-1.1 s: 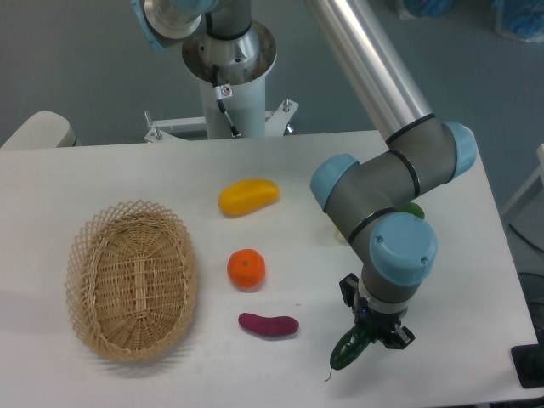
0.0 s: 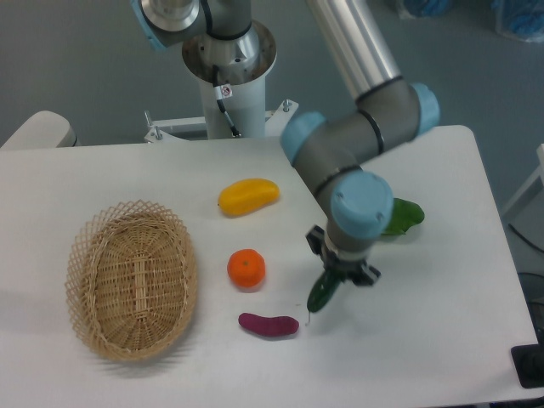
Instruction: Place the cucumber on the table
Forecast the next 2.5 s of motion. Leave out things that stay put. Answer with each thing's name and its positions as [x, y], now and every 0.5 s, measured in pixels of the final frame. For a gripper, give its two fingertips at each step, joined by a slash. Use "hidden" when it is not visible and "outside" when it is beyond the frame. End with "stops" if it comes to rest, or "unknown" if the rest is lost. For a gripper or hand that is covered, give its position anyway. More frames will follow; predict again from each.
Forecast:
dark green cucumber: [331, 277] [322, 262] [313, 247] [306, 235] stops
black robot gripper: [326, 268]/[343, 279] [313, 252]/[340, 265] [299, 236]/[337, 251] [295, 230]/[340, 250] [325, 260]/[368, 291] [355, 290]/[396, 332]

